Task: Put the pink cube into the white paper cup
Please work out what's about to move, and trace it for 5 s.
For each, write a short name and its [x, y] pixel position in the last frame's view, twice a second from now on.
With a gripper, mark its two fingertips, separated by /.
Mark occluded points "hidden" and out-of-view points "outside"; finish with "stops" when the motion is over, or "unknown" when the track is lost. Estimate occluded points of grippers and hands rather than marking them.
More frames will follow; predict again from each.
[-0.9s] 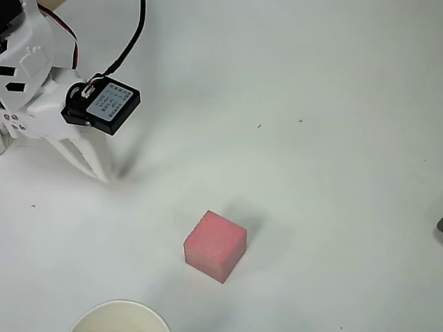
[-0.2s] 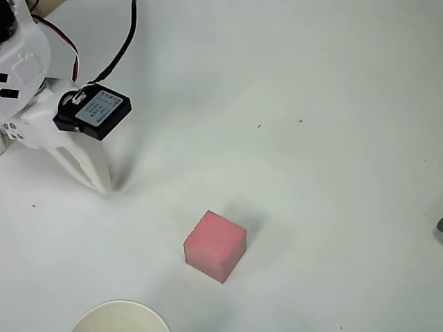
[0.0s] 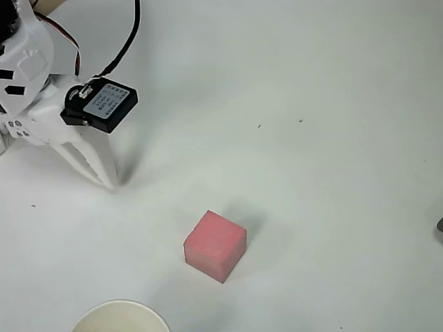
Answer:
pink cube: [215, 246] [215, 246] [215, 246] [215, 246] [215, 246] [215, 246] [216, 246] [212, 247] [201, 250] [176, 269] [146, 306]
white robot gripper: [108, 186]/[115, 188] [135, 178]/[143, 179] [163, 190]/[173, 192] [172, 212]/[204, 213] [177, 228]/[229, 229] [179, 238]/[242, 242] [186, 244]/[245, 249] [187, 244]/[240, 249] [173, 245]/[231, 253] [143, 259]/[209, 274] [110, 290]/[180, 314]

